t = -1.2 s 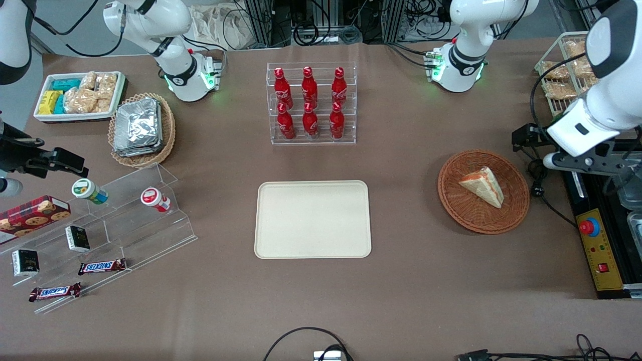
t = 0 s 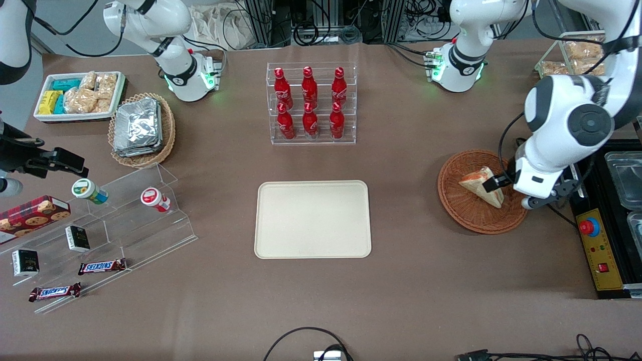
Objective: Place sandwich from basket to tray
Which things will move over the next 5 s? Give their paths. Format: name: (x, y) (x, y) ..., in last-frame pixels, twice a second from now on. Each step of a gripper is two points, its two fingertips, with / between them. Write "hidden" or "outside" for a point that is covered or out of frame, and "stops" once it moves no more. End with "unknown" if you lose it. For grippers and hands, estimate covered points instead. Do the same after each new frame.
wrapped triangular sandwich: (483, 187) (483, 187) (483, 187) (486, 188) (476, 185) (409, 198) hidden hidden hidden hidden (352, 215)
gripper: (490, 188)/(518, 176) (475, 188)/(497, 172) (477, 191)/(495, 175) (482, 190)/(489, 183) (483, 181)/(488, 178) (403, 184)/(410, 184) (361, 203)/(367, 204) (353, 208)/(360, 209) (347, 210)/(372, 211) (393, 201)/(424, 198) (417, 174)/(449, 172)

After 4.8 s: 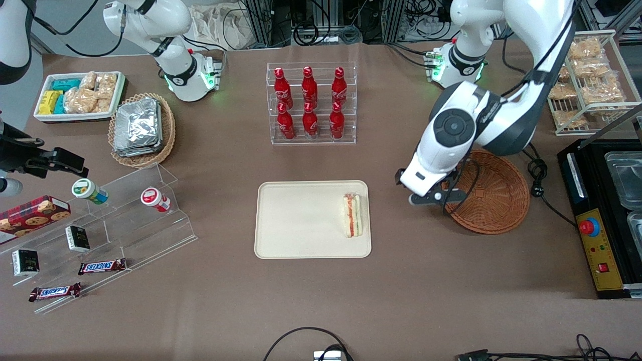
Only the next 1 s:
gripper: (406, 185)/(437, 182) (445, 171)/(479, 170) (493, 172)/(529, 172)

